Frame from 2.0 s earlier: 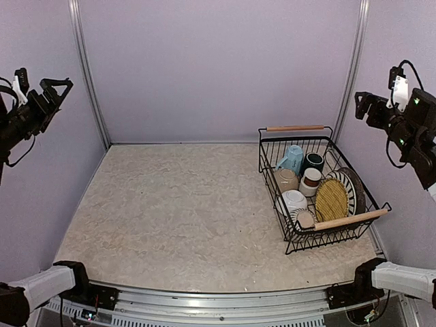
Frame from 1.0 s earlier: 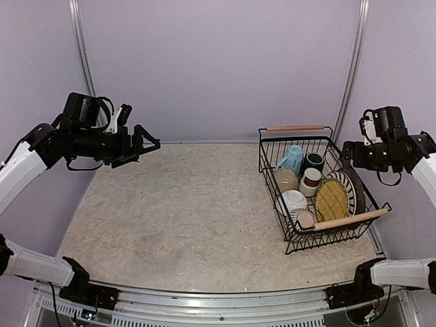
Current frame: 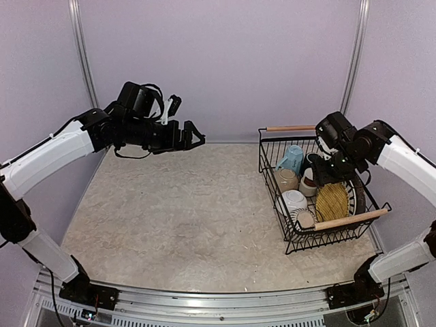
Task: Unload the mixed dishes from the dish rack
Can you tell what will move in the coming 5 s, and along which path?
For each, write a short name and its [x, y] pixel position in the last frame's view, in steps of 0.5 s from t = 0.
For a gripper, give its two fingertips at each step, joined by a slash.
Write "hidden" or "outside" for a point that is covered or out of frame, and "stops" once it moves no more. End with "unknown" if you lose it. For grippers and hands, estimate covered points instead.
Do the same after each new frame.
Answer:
yellow woven plate: [332, 204] [332, 204] [332, 204] [331, 203] [330, 203] [327, 202] [326, 201] [327, 195] [308, 165] [268, 143] [226, 152]
robot's left gripper: [179, 145]/[204, 141] [163, 142]/[186, 139] [164, 144]/[187, 142] [164, 144]/[187, 142] [165, 147]/[188, 145] [168, 153]/[191, 150] [168, 153]/[192, 150] [168, 154]/[192, 151] [170, 155]/[192, 150] [182, 151]/[191, 136] [193, 160]/[198, 144]
robot's right gripper: [314, 180]/[333, 176] [325, 192]/[341, 188] [332, 195]/[348, 190] [335, 197]/[345, 193] [337, 192]/[341, 191] [330, 189]/[333, 188] [323, 191]/[328, 190] [335, 181]/[336, 181] [337, 156]/[338, 156] [282, 135]/[283, 135] [240, 144]/[240, 144]

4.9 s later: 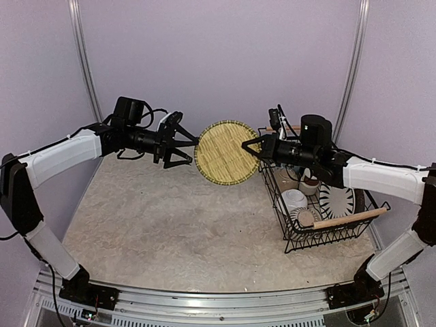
yellow woven plate: [228, 153] [221, 150] [214, 148] [185, 142] [156, 152] [150, 168] [149, 173] stops
robot's left gripper: [192, 160]/[198, 143] [196, 158]/[198, 148] [197, 155]/[197, 154] [170, 147]/[171, 146] [136, 162]/[136, 160] [138, 175]/[138, 173] [129, 185]/[140, 166] [121, 163]/[134, 145] [125, 138]/[140, 122] [129, 138]/[144, 122] [130, 138]/[144, 122]
robot's right gripper: [243, 145]/[243, 146] [236, 142]/[237, 143] [233, 144]/[234, 146] [248, 141]/[267, 149] [275, 139]/[297, 144] [282, 145]/[305, 149] [293, 151]/[319, 154] [323, 181]/[348, 178] [338, 188]/[358, 185] [337, 192]/[352, 188] [341, 189]/[347, 187]

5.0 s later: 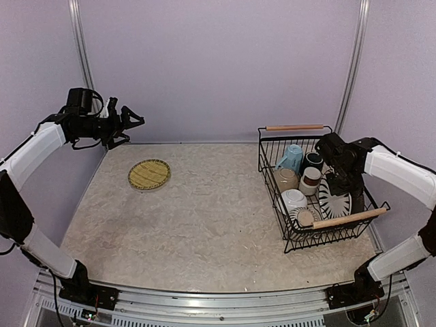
black and white striped plate: [335, 196] [335, 194] [334, 182] [331, 165] [286, 146] [238, 148] [223, 148] [206, 147] [169, 149] [145, 161] [146, 168]
robot's left gripper: [130, 138]/[144, 122] [131, 137]/[145, 121] [134, 135]/[147, 119] [142, 135]/[153, 119] [176, 145]/[181, 130] [195, 162]/[200, 148] [197, 159]/[199, 154] [193, 159]/[193, 158] [148, 155]/[149, 153] [135, 171]/[136, 168] [136, 175]/[137, 172]
robot's right gripper: [341, 189]/[347, 187] [339, 188]/[342, 187] [343, 168]/[346, 168] [346, 155]/[349, 155] [305, 138]/[307, 139] [252, 150]/[253, 151] [242, 145]/[243, 146] [239, 145]/[244, 151] [264, 140]/[283, 149] [284, 137]/[305, 147] [291, 138]/[311, 148]

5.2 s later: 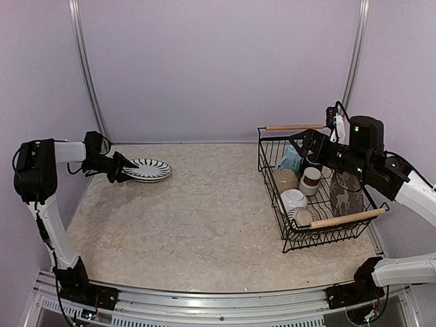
black and white striped plate: [146, 169] [141, 173] [139, 174] [140, 174] [141, 174] [144, 172] [149, 170] stops
robot's left gripper: [134, 177]/[138, 168] [128, 184]/[137, 165] [124, 187]/[136, 167] [126, 187]/[139, 168] [121, 187]/[134, 170] [126, 181]/[135, 171] [117, 181]/[134, 165] [129, 142]/[145, 128] [140, 135]/[154, 121] [142, 133]/[155, 119] [125, 134]/[142, 118]
robot's right gripper: [291, 138]/[312, 148] [292, 142]/[314, 150] [295, 140]/[316, 149] [295, 141]/[316, 150] [297, 139]/[318, 148] [296, 138]/[317, 148] [301, 143]/[323, 152] [327, 164]/[356, 166] [349, 184]/[365, 183] [349, 187]/[357, 186] [350, 187]/[353, 186]

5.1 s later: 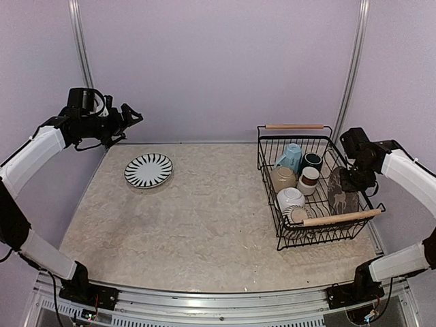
grey reindeer plate: [343, 195] [346, 184] [349, 172] [342, 157] [316, 144] [281, 145] [257, 151] [234, 158] [227, 155] [221, 154] [194, 151]
robot's left gripper: [124, 135]/[141, 118] [131, 138]/[144, 121] [136, 140]/[149, 123] [139, 140]/[151, 123] [158, 149]/[168, 132] [188, 157]/[195, 142] [197, 166]/[201, 154] [190, 165]/[197, 151] [197, 162]/[200, 153] [198, 161]/[199, 158] [170, 158]/[171, 157]
robot's right gripper: [350, 186]/[353, 186] [356, 174]/[358, 174] [361, 162]/[363, 162] [366, 148]/[368, 149] [331, 143]/[333, 145] [286, 143]/[287, 144] [250, 158]/[250, 159] [253, 156]/[254, 157] [247, 152]/[248, 153] [244, 152]/[244, 153] [257, 132]/[273, 144]

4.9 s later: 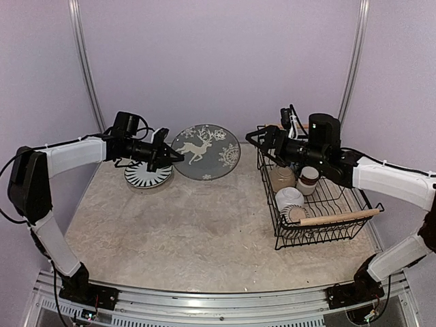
grey reindeer plate: [205, 152] [146, 149] [144, 162] [145, 166] [145, 166] stops
robot's left gripper: [182, 160]/[182, 159] [131, 159]/[131, 158] [128, 173]/[129, 172] [131, 173]/[133, 169] [127, 178]/[132, 165] [126, 180]/[134, 164] [122, 184]/[135, 163] [115, 157]/[132, 139] [126, 113]/[146, 99] [122, 112]/[141, 101] [130, 113]/[147, 103]
robot's right gripper: [247, 137]/[261, 149] [283, 129]/[302, 139] [300, 128]/[320, 139] [301, 132]/[321, 143] [301, 134]/[321, 145] [300, 137]/[321, 147] [303, 137]/[324, 148] [300, 151]/[326, 156] [298, 172]/[325, 173] [300, 175]/[326, 178] [298, 172]/[322, 176]

